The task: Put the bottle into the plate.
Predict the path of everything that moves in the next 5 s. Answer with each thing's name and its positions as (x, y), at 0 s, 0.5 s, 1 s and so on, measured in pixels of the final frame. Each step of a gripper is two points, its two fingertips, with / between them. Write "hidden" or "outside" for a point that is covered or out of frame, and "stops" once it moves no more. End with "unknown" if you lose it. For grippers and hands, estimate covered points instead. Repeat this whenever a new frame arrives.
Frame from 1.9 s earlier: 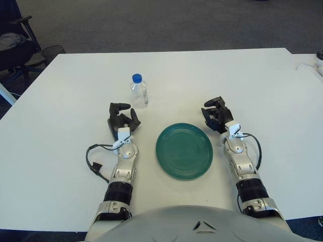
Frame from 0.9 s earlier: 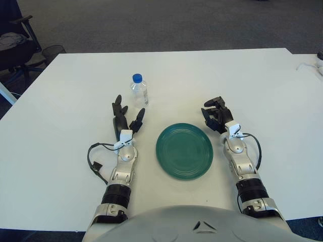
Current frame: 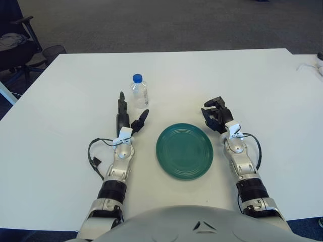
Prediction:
left gripper: (148, 109)/(122, 92) (143, 103)/(118, 89) (139, 96)/(115, 86) (137, 93)/(115, 85) (138, 93)/(116, 85) (139, 93)/(118, 84) (139, 94)/(119, 84) (140, 94)/(120, 84) (142, 94)/(122, 83) stops

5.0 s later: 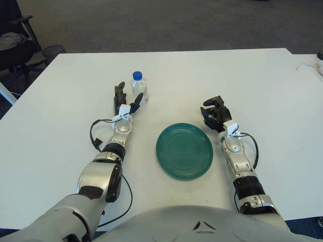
clear plastic bottle with blue cap: (139, 88) (139, 88) (140, 88) (149, 87) (166, 87) (181, 88) (187, 92) (190, 93) stops
left gripper: (142, 93)/(124, 82) (142, 92)/(124, 82) (144, 93)/(126, 82) (158, 94)/(144, 80) (162, 93)/(149, 77) (166, 93)/(153, 75) (166, 91)/(153, 75) (165, 91)/(152, 76) (165, 92)/(152, 77) (159, 92)/(149, 83) (152, 97)/(147, 91)
right gripper: (201, 107)/(203, 104) (200, 107)/(203, 104) (200, 107)/(203, 104) (199, 107)/(202, 104) (199, 107)/(202, 104) (198, 107)/(201, 104) (198, 107)/(202, 104) (198, 107)/(202, 104) (199, 108)/(202, 104) (199, 115)/(203, 108) (205, 106)/(211, 98)

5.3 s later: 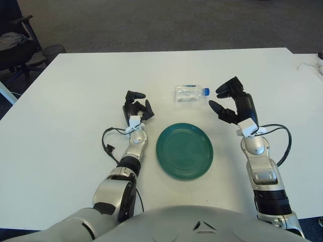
clear plastic bottle with blue cap: (191, 93) (191, 93) (191, 93) (192, 93) (191, 93) (192, 93) (192, 93) (191, 93) (191, 93) (190, 98) (189, 100)
left gripper: (147, 100)/(145, 96) (150, 104)/(149, 100) (153, 106)/(153, 101) (155, 106)/(156, 102) (156, 106)/(157, 102) (158, 107)/(159, 103) stops
right gripper: (209, 101)/(216, 92) (210, 92)/(216, 82) (206, 74)/(212, 57) (197, 62)/(203, 33) (192, 76)/(195, 44) (189, 95)/(183, 64) (188, 102)/(179, 73) (189, 106)/(178, 78) (189, 109)/(180, 80) (187, 113)/(179, 85) (185, 113)/(179, 87)

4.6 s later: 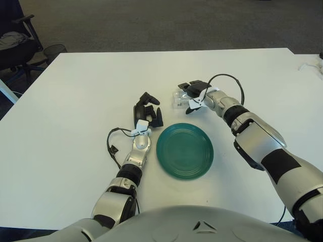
clear plastic bottle with blue cap: (189, 99) (189, 100) (190, 100) (192, 101) (193, 101) (195, 100) (196, 94) (190, 95) (184, 100) (183, 118) (183, 127)
right gripper: (186, 113)/(178, 86) (185, 113)/(179, 87) (186, 112)/(181, 89) (186, 111)/(185, 92) (189, 111)/(187, 93) (191, 109)/(190, 93) (193, 105)/(191, 88) (190, 107)/(182, 89) (188, 112)/(174, 93) (189, 125)/(172, 110) (191, 132)/(172, 119)

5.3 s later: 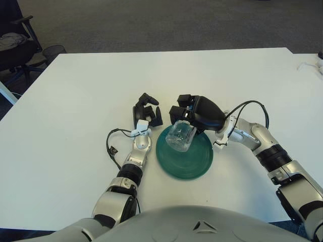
clear plastic bottle with blue cap: (183, 131) (183, 134) (180, 137) (173, 139) (186, 144) (194, 144) stops
right gripper: (192, 136)/(172, 123) (192, 138)/(171, 125) (190, 141)/(168, 125) (186, 145)/(162, 120) (185, 146)/(157, 116) (185, 144)/(155, 113) (185, 134)/(161, 100) (197, 95)/(192, 57) (212, 77)/(217, 47) (218, 79)/(222, 57) (219, 79)/(222, 61)

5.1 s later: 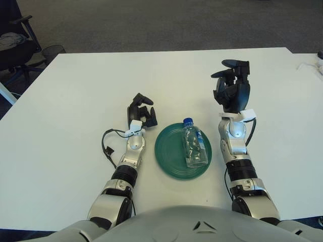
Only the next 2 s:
right gripper: (220, 79)/(222, 62) (215, 90)/(218, 77) (211, 100)/(214, 92) (209, 106)/(213, 101) (209, 106)/(214, 101)

